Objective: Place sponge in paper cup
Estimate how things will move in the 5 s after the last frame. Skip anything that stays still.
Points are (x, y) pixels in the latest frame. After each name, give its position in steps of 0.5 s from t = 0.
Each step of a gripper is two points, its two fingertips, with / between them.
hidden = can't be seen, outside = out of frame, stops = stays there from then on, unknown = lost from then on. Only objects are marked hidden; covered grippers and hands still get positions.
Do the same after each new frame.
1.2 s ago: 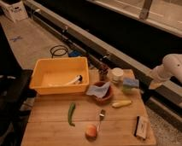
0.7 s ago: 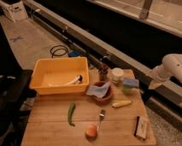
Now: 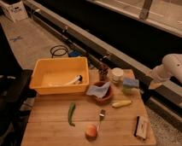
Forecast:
blue sponge: (131, 83) (131, 83) (131, 83) (131, 83) (131, 83) (131, 83) (131, 83) (131, 83) (130, 83) (131, 79) (126, 74)
robot's right gripper: (152, 90)/(148, 76) (152, 90)/(148, 76) (152, 90)/(148, 76) (150, 90)/(146, 76) (142, 92)/(136, 78) (137, 91)/(130, 78) (134, 89)/(129, 77) (133, 90)/(128, 78) (132, 88)/(129, 83) (133, 82)/(132, 81) (130, 75)/(129, 74)

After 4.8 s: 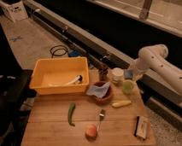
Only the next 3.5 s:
blue sponge: (131, 74) (119, 72) (113, 68) (114, 67) (116, 68) (117, 68) (118, 70) (119, 71)
robot's right gripper: (132, 77)/(132, 76) (121, 74)/(121, 73) (114, 70)/(114, 69) (115, 69)/(114, 68) (118, 71)/(116, 66) (121, 76)/(116, 63) (123, 78)/(117, 64) (123, 78)/(117, 64)

